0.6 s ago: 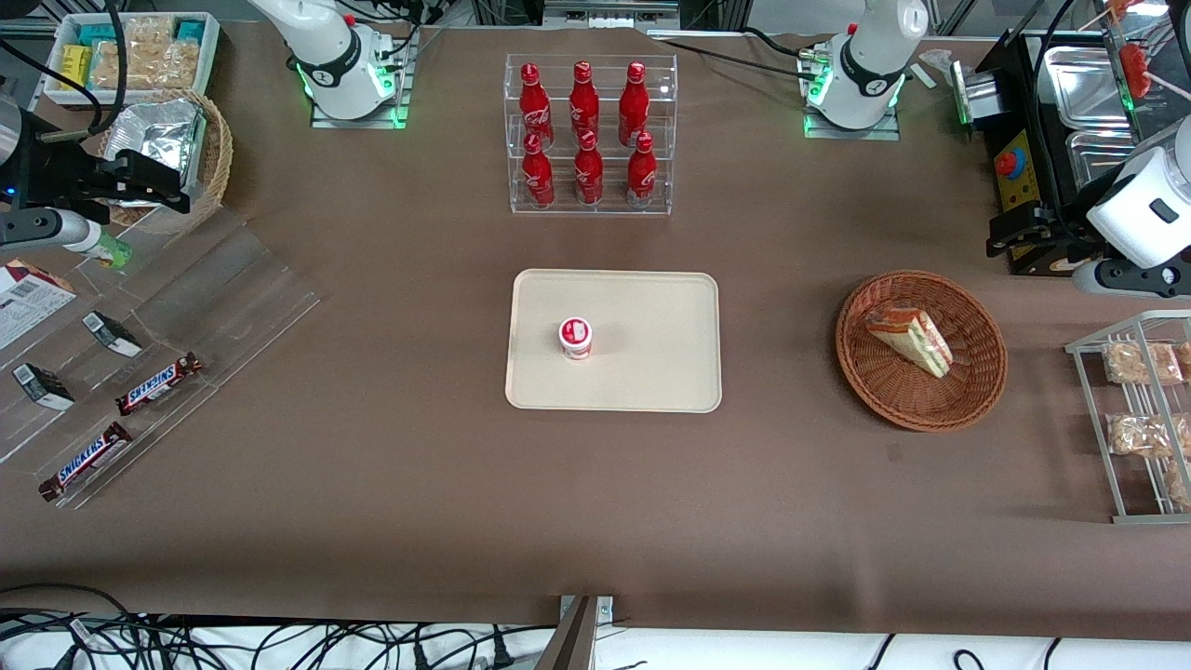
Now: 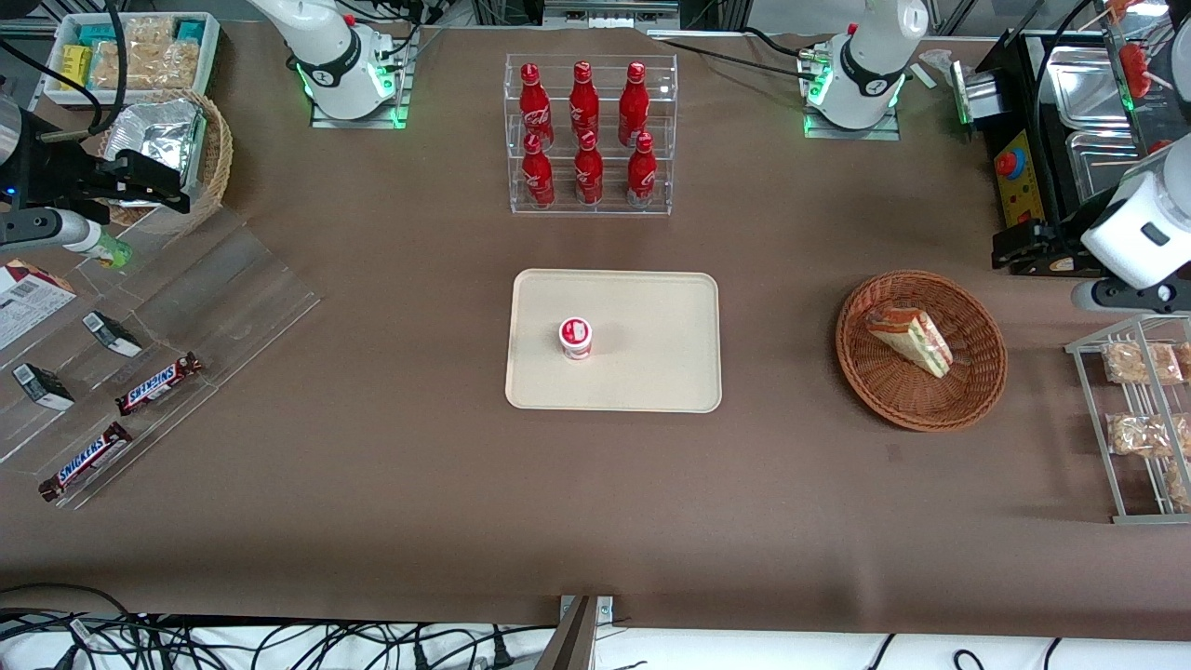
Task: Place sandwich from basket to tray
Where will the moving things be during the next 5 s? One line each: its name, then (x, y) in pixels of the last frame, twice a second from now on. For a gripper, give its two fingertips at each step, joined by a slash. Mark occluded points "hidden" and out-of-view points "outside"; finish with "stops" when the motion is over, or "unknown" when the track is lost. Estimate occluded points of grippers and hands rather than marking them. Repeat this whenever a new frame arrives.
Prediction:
wrapped triangular sandwich: (912, 341) (912, 341) (912, 341) (912, 341) (912, 341) (912, 341) (922, 341) (948, 336) (917, 337) (808, 326) (715, 320)
gripper: (997, 261)/(1073, 263) (955, 311)/(1015, 292) (924, 335)/(968, 305) (906, 341)/(944, 309) (894, 350)/(929, 319) (903, 346)/(923, 329) (917, 342)/(927, 334) (947, 335)/(956, 329) (928, 327)/(939, 323) (796, 292)/(809, 293) (697, 298)/(707, 301)

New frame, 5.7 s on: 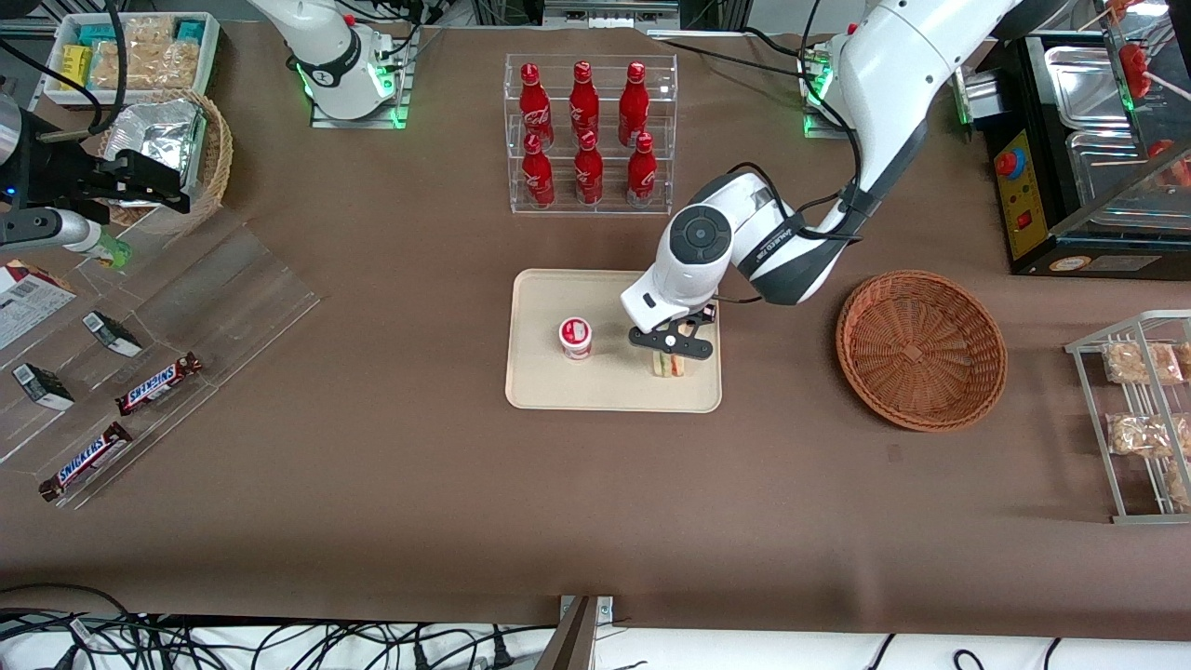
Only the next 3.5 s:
gripper: (663, 323)/(673, 325) (660, 321)/(671, 323) (643, 334)/(690, 338) (720, 350)/(782, 337) (802, 326)/(867, 303) (915, 294)/(985, 282) (972, 253)/(1050, 257) (977, 253)/(1056, 260)

